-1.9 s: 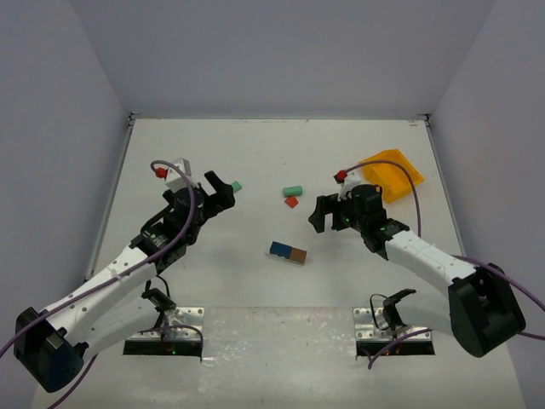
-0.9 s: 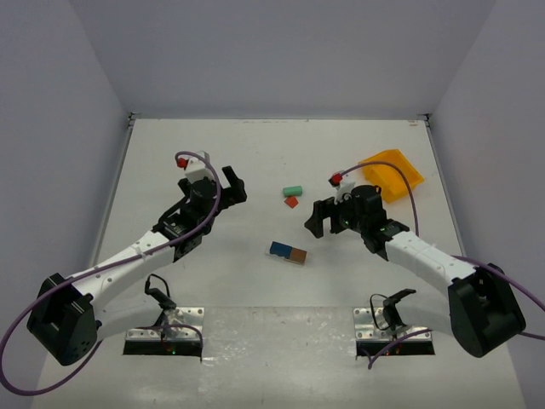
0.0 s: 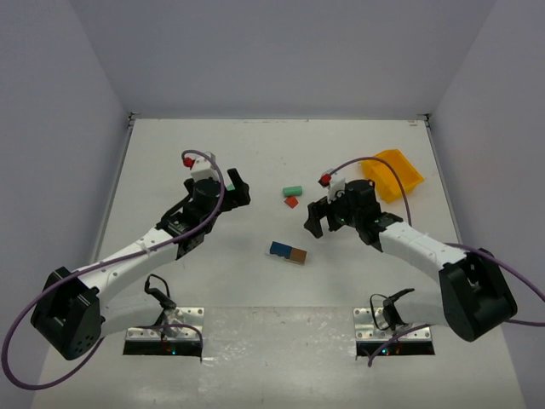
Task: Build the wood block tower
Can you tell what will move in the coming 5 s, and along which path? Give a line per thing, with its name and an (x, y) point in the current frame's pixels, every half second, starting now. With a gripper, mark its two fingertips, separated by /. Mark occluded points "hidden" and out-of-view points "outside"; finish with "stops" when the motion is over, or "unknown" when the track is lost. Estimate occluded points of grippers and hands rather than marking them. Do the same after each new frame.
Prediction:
green cylinder block: (292, 192) (292, 192) hidden hidden (292, 193) (293, 183) (290, 189) (285, 208) (284, 212) (285, 214) (286, 219)
robot's left gripper: (217, 189)/(246, 185) (221, 190)/(249, 187) (218, 189)/(246, 186) (217, 189)/(245, 186) (217, 190)/(246, 186) (229, 190)/(255, 191) (253, 191)/(274, 200) (268, 204)/(282, 213) (273, 205)/(285, 212) (280, 209)/(285, 211) (289, 217)/(293, 220)
robot's right gripper: (304, 224)/(325, 212) (291, 197)/(300, 173) (296, 208)/(298, 185) (297, 204)/(297, 191) (297, 200)/(297, 194) (296, 190)/(298, 184) (284, 219)/(286, 212) (282, 218)/(286, 211) (282, 221)/(285, 215) (282, 224)/(285, 217) (278, 233)/(290, 210)

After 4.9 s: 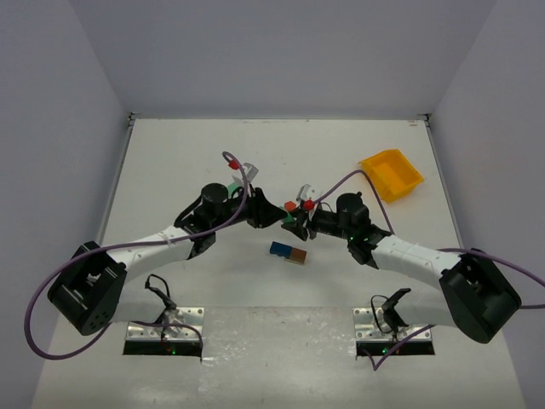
green cylinder block: (285, 215) (289, 231) hidden hidden hidden hidden hidden hidden hidden hidden hidden
robot's left gripper: (283, 211)/(286, 213) (285, 218)/(289, 222) (296, 238)/(301, 243) (290, 235)/(295, 240) (291, 237)/(296, 241) (292, 238)/(297, 242) (292, 238)/(297, 242) (291, 238)/(296, 243) (291, 238)/(296, 243) (290, 238)/(297, 244) (283, 232)/(305, 252)
robot's right gripper: (281, 226)/(286, 216) (295, 226)/(315, 204) (329, 209)/(359, 202) (333, 211)/(363, 206) stops

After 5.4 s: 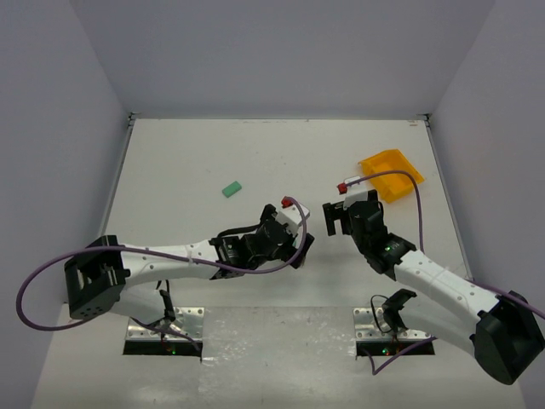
robot's left gripper: (283, 225)/(307, 246) (251, 196)/(280, 202) (219, 196)/(245, 185) (217, 199)/(239, 183) (217, 198)/(237, 181) (219, 196)/(238, 181) (222, 194)/(234, 186) (233, 184)/(248, 180) (272, 192)/(288, 197) (283, 214)/(300, 221) (283, 230)/(300, 236)

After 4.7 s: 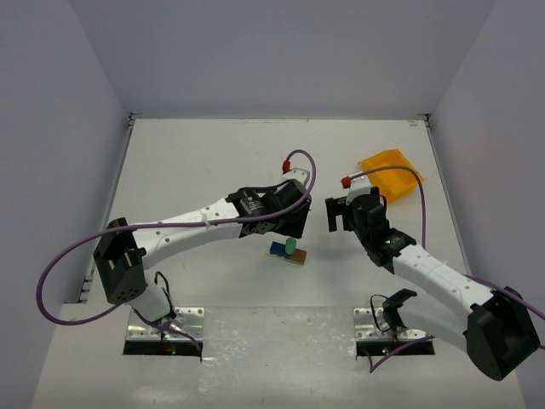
robot's left gripper: (282, 221)/(298, 228) (283, 234)/(300, 240) (284, 232)/(302, 237) (285, 232)/(302, 237) (286, 232)/(303, 237) (283, 235)/(300, 240) (283, 234)/(301, 240) (280, 233)/(303, 240) (277, 230)/(308, 239) (260, 195)/(292, 195) (210, 182)/(237, 171)
robot's right gripper: (330, 211)/(359, 206) (330, 211)/(359, 205) (331, 210)/(360, 205) (331, 210)/(360, 204) (332, 209)/(361, 204) (333, 209)/(363, 204) (334, 209)/(363, 204) (334, 208)/(363, 204) (334, 209)/(363, 204) (335, 208)/(364, 204) (322, 198)/(350, 196)

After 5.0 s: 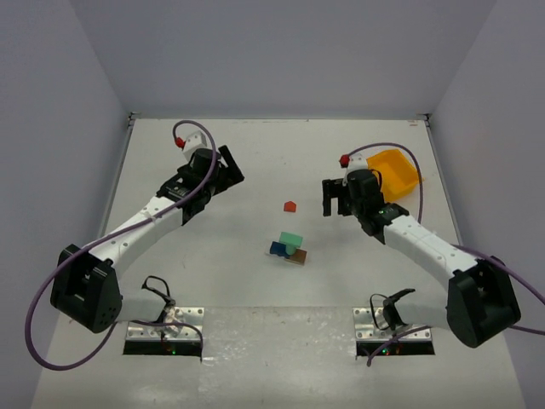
red pentagon block: (290, 206) (290, 206) (290, 206) (290, 206) hidden (290, 206) (290, 206) (288, 206) (296, 184) (293, 195) (296, 225)
robot's left gripper: (212, 182)/(239, 171) (205, 183)/(232, 174) (200, 181)/(228, 173) (197, 182)/(225, 173) (198, 184)/(225, 175) (198, 184)/(226, 176) (199, 185)/(226, 176) (199, 185)/(227, 176) (201, 185)/(228, 177) stops
robot's right gripper: (323, 201)/(351, 199) (296, 200)/(320, 187) (293, 205)/(299, 179) (291, 215)/(294, 191) (287, 215)/(291, 192) (288, 215)/(291, 198) (289, 215)/(291, 202) (288, 211)/(290, 204) (294, 191)/(297, 185) (290, 202)/(294, 196) (295, 231)/(299, 224)

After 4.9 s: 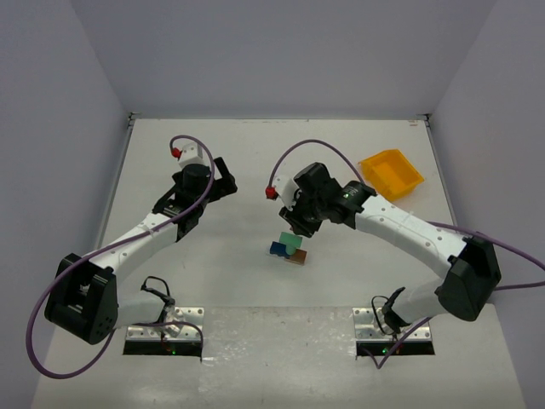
red pentagon block: (296, 225) hidden hidden hidden hidden hidden hidden hidden hidden hidden (291, 238)
robot's right gripper: (295, 230)/(299, 224) (292, 237)/(295, 230) (290, 238)/(293, 231) (290, 238)/(293, 231) (290, 239)/(293, 232) (290, 240)/(293, 233) (289, 241)/(292, 234) (289, 242)/(292, 234) (289, 242)/(292, 234) (287, 245)/(293, 229) (283, 232)/(300, 207)

